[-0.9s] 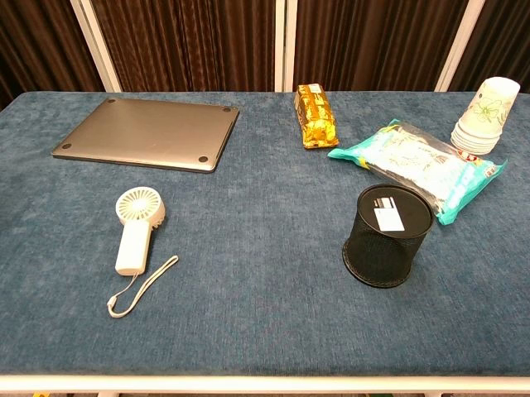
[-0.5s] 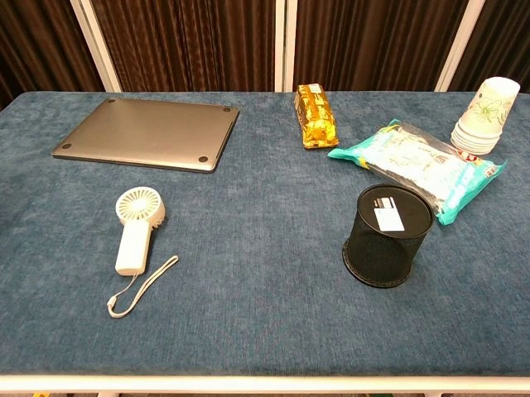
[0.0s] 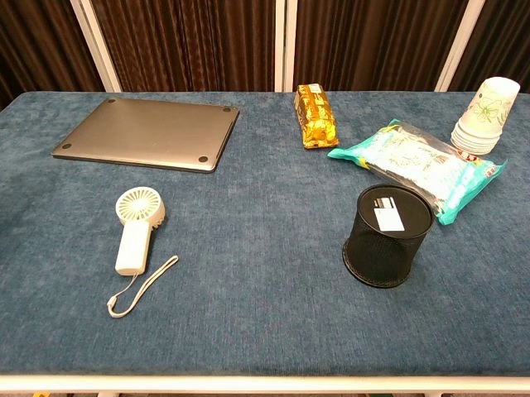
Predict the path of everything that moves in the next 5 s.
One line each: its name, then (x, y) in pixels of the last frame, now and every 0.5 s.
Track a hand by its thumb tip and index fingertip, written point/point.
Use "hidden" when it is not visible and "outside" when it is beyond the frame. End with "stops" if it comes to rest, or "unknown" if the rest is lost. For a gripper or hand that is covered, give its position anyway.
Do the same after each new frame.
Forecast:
left robot hand: outside outside (5, 223)/(69, 174) (48, 260)/(109, 217) (69, 263)/(125, 223) (76, 258)/(129, 221) (79, 258)/(131, 221) (81, 259)/(134, 223) (83, 260)/(135, 224) (84, 260)/(137, 226) (79, 235)/(108, 226)

